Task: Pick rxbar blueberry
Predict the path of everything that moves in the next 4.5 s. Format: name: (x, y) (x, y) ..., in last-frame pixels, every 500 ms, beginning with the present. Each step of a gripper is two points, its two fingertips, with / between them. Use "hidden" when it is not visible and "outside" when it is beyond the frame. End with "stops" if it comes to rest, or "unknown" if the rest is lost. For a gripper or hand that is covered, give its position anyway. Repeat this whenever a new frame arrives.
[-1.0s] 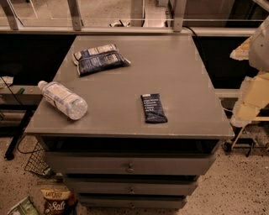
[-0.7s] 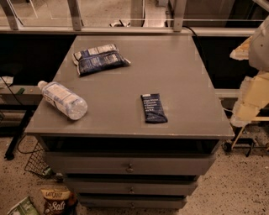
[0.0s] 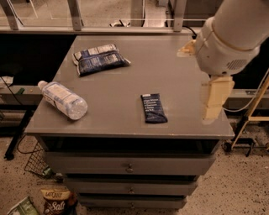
dark blue RXBAR snack bar: (154, 109) (154, 109) (154, 109) (154, 109) (154, 109) (154, 109) (155, 110) (156, 112) (158, 113) (159, 113)
robot gripper: (178, 55)/(206, 122) (151, 59)/(190, 120) (150, 58)/(189, 118) (136, 67)/(178, 116) (129, 75)/(170, 115) (133, 83)/(171, 120) (138, 89)/(170, 119) (144, 93)/(168, 117) (149, 98)/(165, 114) (151, 98)/(165, 112)

